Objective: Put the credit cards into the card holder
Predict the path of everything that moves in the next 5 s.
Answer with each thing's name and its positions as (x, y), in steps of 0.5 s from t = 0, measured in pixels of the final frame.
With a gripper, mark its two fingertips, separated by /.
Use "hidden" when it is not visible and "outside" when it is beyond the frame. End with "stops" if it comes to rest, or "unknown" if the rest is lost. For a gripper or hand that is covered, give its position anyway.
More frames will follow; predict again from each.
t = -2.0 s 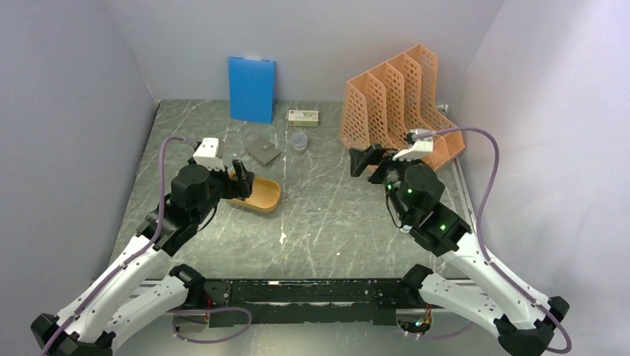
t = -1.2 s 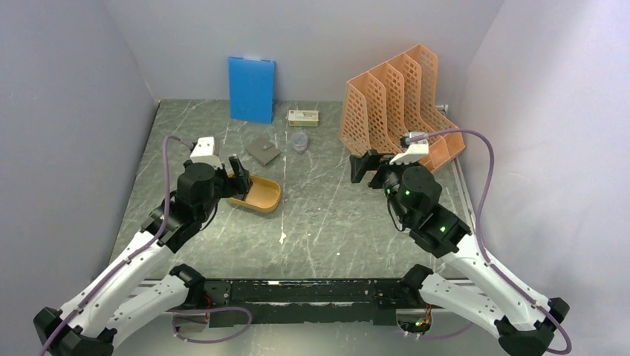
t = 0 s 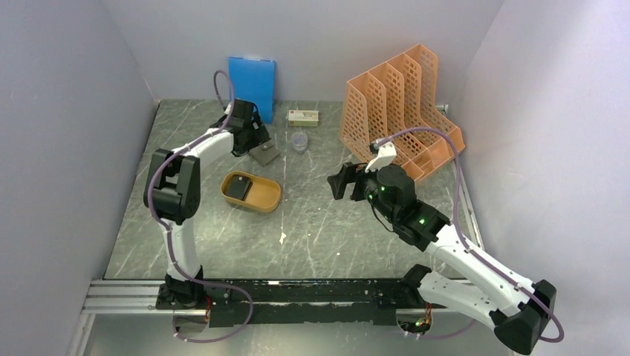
grey card holder: (264, 151) (264, 152) (268, 155) (284, 173) (299, 190) (310, 198) (312, 202) (314, 205) (316, 210) (318, 219) (319, 226)
blue rectangular board: (251, 89) (251, 93) (253, 107) (255, 120) stops
robot's left gripper: (247, 150)/(267, 140) (246, 151)/(267, 141) (252, 152)/(271, 145) (267, 167)/(285, 163) (290, 185)/(309, 185) (302, 210)/(321, 212) (298, 232)/(318, 236) (276, 220)/(297, 221) (266, 227)/(288, 226) (265, 229)/(287, 228) (269, 234)/(290, 234)
robot's right gripper: (329, 177)/(356, 172) (329, 177)/(356, 173) (331, 176)/(358, 172) (334, 177)/(362, 173) (335, 185)/(361, 182) (338, 195)/(364, 193) (334, 206)/(358, 206) (322, 200)/(345, 204) (315, 185)/(335, 189) (315, 196)/(328, 197) (319, 202)/(336, 203)

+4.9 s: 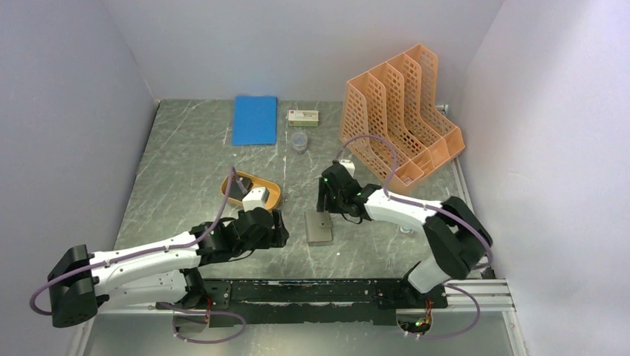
robot's left gripper: (267, 234)/(288, 234) (302, 229)/(311, 229) (311, 228)/(311, 228) stops
robot's right gripper: (319, 205)/(335, 206) (327, 211)/(341, 209) (322, 223)/(336, 220) (317, 223)/(330, 220) (317, 223)/(330, 220) (318, 222)/(329, 218) (318, 225)/(330, 221) (313, 229)/(330, 223) (315, 228)/(328, 223) (321, 225)/(326, 223) (326, 224)/(326, 224)

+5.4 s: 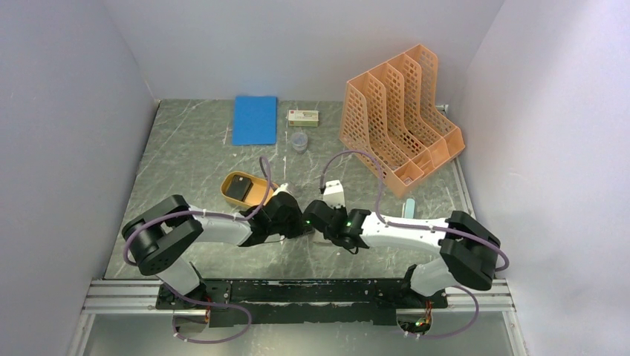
robot's left gripper: (313, 229)/(313, 229) (314, 230)/(314, 230) (306, 233)/(317, 232) (303, 230)/(320, 228) (304, 228)/(321, 227) (308, 231)/(308, 231) (295, 238)/(295, 238) (289, 240)/(299, 238) (283, 235)/(297, 233) (294, 230)/(307, 229) (295, 227)/(307, 226)
robot's right gripper: (332, 224)/(332, 224) (343, 227)/(343, 227) (338, 225)/(338, 225) (330, 224)/(330, 224) (328, 221)/(328, 221) (328, 220)/(328, 220) (336, 233)/(336, 233) (321, 219)/(321, 219) (322, 217)/(322, 217) (343, 229)/(350, 229) (334, 215)/(348, 215)

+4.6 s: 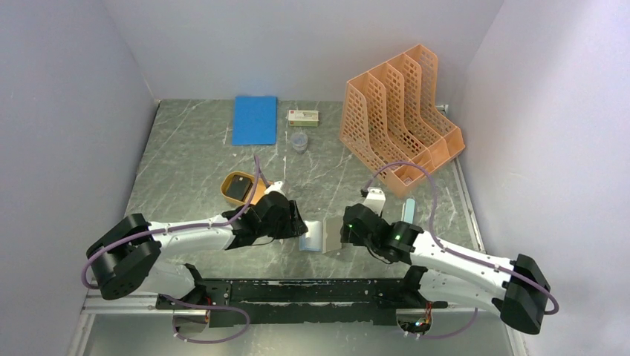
robot's left gripper: (295, 230)/(307, 229) (292, 228)/(305, 227) (286, 231)/(299, 229) (287, 232)/(299, 230) (310, 224)/(321, 223) (332, 230)/(337, 229) (335, 232)/(340, 231) (335, 232)/(340, 231) (331, 229)/(340, 228) (309, 229)/(321, 229) (306, 233)/(318, 233)
robot's right gripper: (343, 230)/(359, 231) (322, 216)/(333, 215) (311, 229)/(324, 226) (336, 240)/(340, 239) (342, 244)/(343, 244) (341, 244)/(344, 244) (338, 239)/(347, 239) (337, 238)/(341, 238) (344, 241)/(348, 242) stops

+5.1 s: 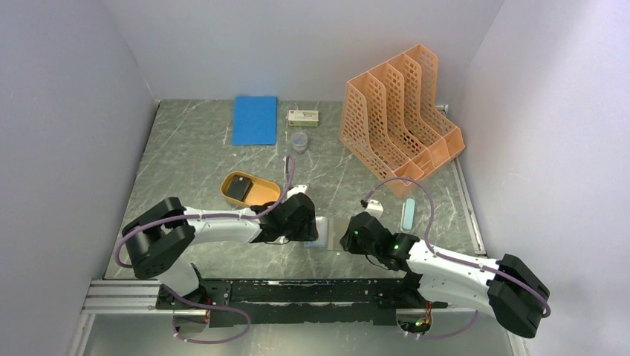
grey card holder: (324, 234) (328, 233) (334, 233) (334, 234) (333, 232) (332, 228) (330, 225) (329, 223) (329, 226) (333, 230) (337, 230)
robot's left gripper: (306, 235)/(318, 236) (317, 236)/(325, 236) (327, 237)/(329, 237) (329, 239)/(329, 239) (316, 240)/(316, 240) (311, 242)/(311, 242) (311, 240)/(311, 240) (308, 239)/(308, 239) (320, 225)/(320, 225) (326, 230)/(326, 230) (327, 230)/(328, 230)
robot's right gripper: (342, 240)/(347, 241) (341, 240)/(346, 241) (339, 239)/(347, 240) (332, 242)/(348, 243) (327, 236)/(348, 237) (329, 233)/(347, 233) (325, 230)/(346, 230) (332, 228)/(338, 228) (336, 234)/(338, 234) (340, 237)/(342, 237) (343, 229)/(356, 233)

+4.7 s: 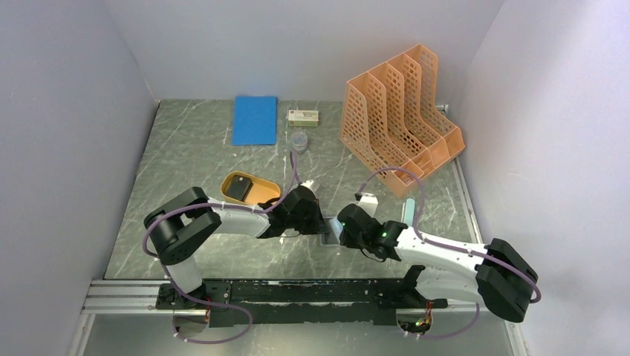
robot's left gripper: (327, 230)/(328, 230) (327, 231)/(327, 231) (329, 230)/(329, 230) (329, 230)/(329, 230) (329, 231)/(329, 231) (329, 231)/(330, 231) (332, 233)/(334, 233) (338, 229)/(342, 229) (344, 225)/(345, 225) stops
robot's right gripper: (342, 236)/(348, 237) (340, 228)/(358, 233) (345, 230)/(357, 232) (355, 221)/(367, 223) (339, 208)/(346, 209) (345, 231)/(350, 232) (346, 231)/(350, 232) (347, 231)/(351, 231) (347, 231)/(351, 232) (347, 230)/(354, 231) (343, 226)/(354, 228)

